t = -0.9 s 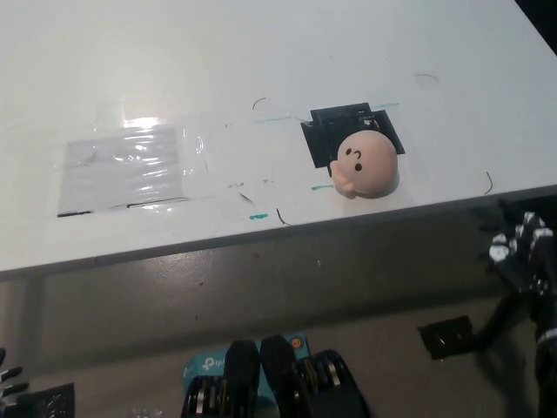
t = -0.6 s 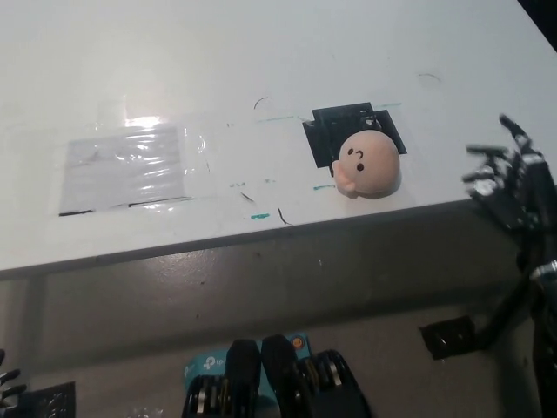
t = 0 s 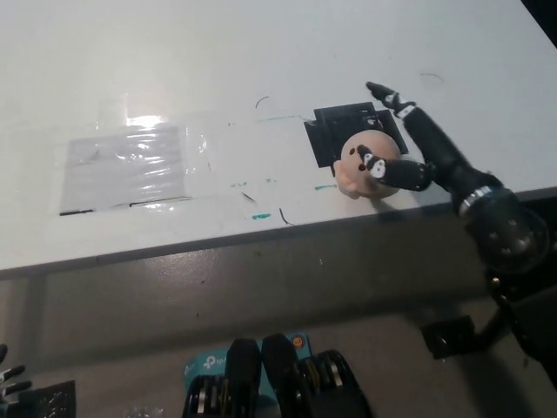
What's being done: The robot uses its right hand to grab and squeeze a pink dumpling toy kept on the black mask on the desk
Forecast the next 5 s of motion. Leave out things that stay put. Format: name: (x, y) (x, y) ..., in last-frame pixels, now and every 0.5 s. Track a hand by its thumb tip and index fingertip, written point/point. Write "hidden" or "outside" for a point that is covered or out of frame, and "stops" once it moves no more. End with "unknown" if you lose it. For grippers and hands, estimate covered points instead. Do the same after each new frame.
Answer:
pink dumpling toy: (366, 164) (373, 156) (388, 152) (367, 165) (368, 166) (378, 99) (376, 113) (382, 137) (388, 158) stops
right robot hand: (359, 148)/(368, 84) (339, 163)/(351, 103) (360, 154)/(369, 110) (341, 152)/(353, 132) (345, 148)/(359, 129) (359, 74)/(369, 64) (355, 90)/(365, 79) (356, 122)/(366, 102) (356, 154)/(365, 109) (346, 151)/(357, 84) (388, 144)/(394, 79)
left robot hand: (4, 347)/(24, 368) (4, 344)/(25, 366) (6, 342)/(29, 365) (6, 341)/(32, 364) (5, 341)/(28, 363) (4, 339)/(27, 361) (4, 332)/(27, 353) (4, 326)/(26, 347) stops

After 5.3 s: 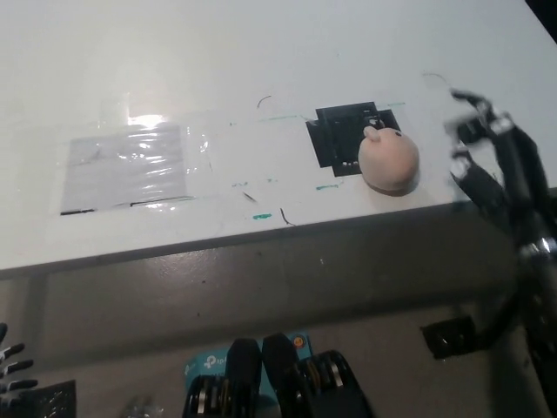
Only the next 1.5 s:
right robot hand: (456, 146)/(453, 92) (475, 243)/(492, 202) (487, 263)/(528, 236) (489, 272)/(527, 239)

